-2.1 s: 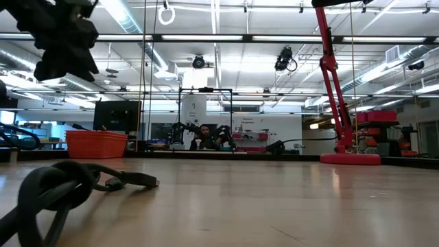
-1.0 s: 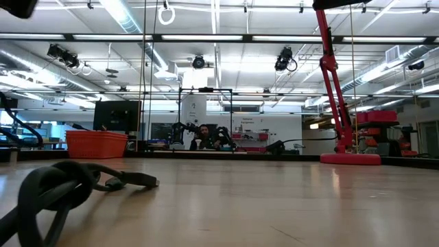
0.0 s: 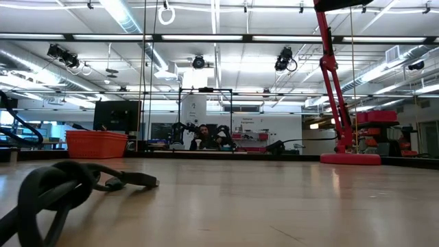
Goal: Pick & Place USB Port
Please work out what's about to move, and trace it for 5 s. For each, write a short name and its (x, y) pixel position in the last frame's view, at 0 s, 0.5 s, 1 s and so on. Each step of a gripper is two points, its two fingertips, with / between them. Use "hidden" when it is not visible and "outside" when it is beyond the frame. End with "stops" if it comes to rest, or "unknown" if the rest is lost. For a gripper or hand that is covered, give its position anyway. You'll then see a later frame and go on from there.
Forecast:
coiled black USB cable: hidden hidden hidden (46, 56) (76, 67) (88, 67) (101, 82) (109, 92) (114, 102) (109, 120) (106, 128)
robot's left gripper: outside outside outside (69, 60)/(72, 60) (86, 70)/(89, 71) (91, 59)/(94, 60) (101, 82)/(103, 83) (109, 93)/(112, 93) (114, 104)/(117, 104) (108, 118)/(111, 119) (106, 118)/(112, 121)
robot's right gripper: (316, 10)/(316, 10) (318, 12)/(317, 13) (319, 17)/(319, 17) (316, 30)/(316, 30) (315, 30)/(315, 30) (313, 26)/(313, 26) stops

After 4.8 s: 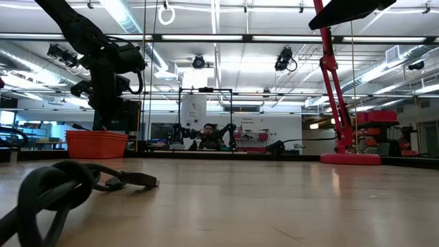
knotted black USB cable: (62, 194) (62, 194) (62, 194) (62, 194) (62, 194) (62, 194) (62, 194) (67, 196) (73, 198) (83, 198) (96, 195)
robot's left gripper: (108, 119)/(111, 120) (106, 118)/(113, 121) (121, 115)/(129, 116) (149, 92)/(153, 86) (127, 75)/(131, 62) (84, 120)/(87, 96) (53, 139)/(68, 110) (41, 203)/(65, 171) (86, 187)/(113, 149) (125, 194)/(149, 167) (128, 191)/(129, 190)
robot's right gripper: (311, 27)/(311, 27) (311, 27)/(311, 28) (311, 27)/(311, 27) (282, 15)/(282, 16) (271, 39)/(271, 39) (272, 44)/(273, 44) (274, 48)/(275, 48) (278, 54)/(278, 53) (280, 57)/(280, 57) (283, 60)/(283, 60) (285, 63)/(285, 63)

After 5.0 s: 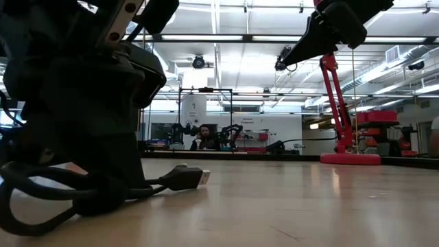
knotted black USB cable: (96, 195) (127, 146) (115, 90) (102, 58) (80, 63) (71, 81) (87, 93) (87, 108) (90, 122) hidden hidden
robot's left gripper: (128, 191)/(129, 190) (163, 137)/(163, 137) (128, 84)/(128, 84) (108, 53)/(108, 53) (87, 58)/(87, 58) (73, 75)/(73, 75) (88, 84)/(88, 84) (92, 104)/(92, 104) (92, 112)/(92, 112) (96, 117)/(99, 117) (103, 113)/(110, 110)
robot's right gripper: (285, 63)/(285, 63) (286, 64)/(286, 63) (288, 66)/(288, 66) (287, 65)/(287, 65) (286, 65)/(287, 64) (282, 59)/(282, 59) (280, 56)/(280, 56) stops

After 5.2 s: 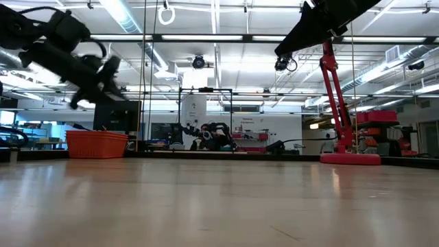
robot's left gripper: (119, 105)/(125, 100) (152, 52)/(151, 44) (141, 74)/(138, 68) (134, 93)/(132, 88) (134, 94)/(133, 88) (134, 94)/(133, 88) (134, 86)/(133, 79) (127, 43)/(124, 34) (111, 13)/(105, 2) stops
robot's right gripper: (277, 54)/(277, 54) (247, 35)/(248, 35) (232, 41)/(232, 42) (267, 77)/(267, 78) (284, 112)/(284, 113) (308, 138)/(308, 138) (312, 143)/(312, 143) (307, 104)/(307, 104) (327, 25)/(327, 26) outside outside

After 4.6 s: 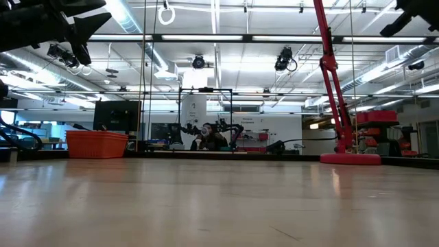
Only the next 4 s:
robot's left gripper: (111, 15)/(106, 3) (114, 22)/(109, 11) (109, 67)/(113, 63) (108, 80)/(112, 79) (110, 80)/(114, 77) stops
robot's right gripper: outside outside (339, 45)/(339, 46) (338, 72)/(338, 73) stops

